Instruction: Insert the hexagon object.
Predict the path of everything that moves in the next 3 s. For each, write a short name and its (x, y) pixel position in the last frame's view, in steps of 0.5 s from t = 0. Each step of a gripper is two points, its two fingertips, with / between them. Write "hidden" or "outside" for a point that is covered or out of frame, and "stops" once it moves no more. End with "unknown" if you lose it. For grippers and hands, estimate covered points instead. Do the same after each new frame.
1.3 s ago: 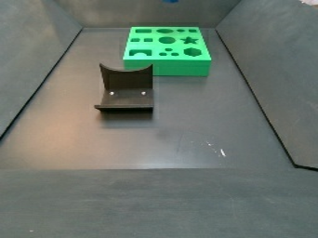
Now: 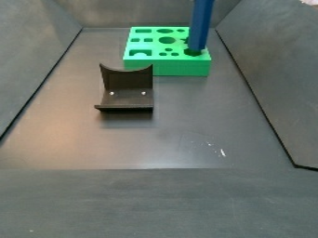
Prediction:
robot gripper: (192, 1)/(215, 0) (190, 6)/(213, 5) (188, 10)/(212, 9) (189, 11)/(213, 11) (190, 14)/(215, 13) (193, 18)/(216, 18) (193, 21)/(216, 21)

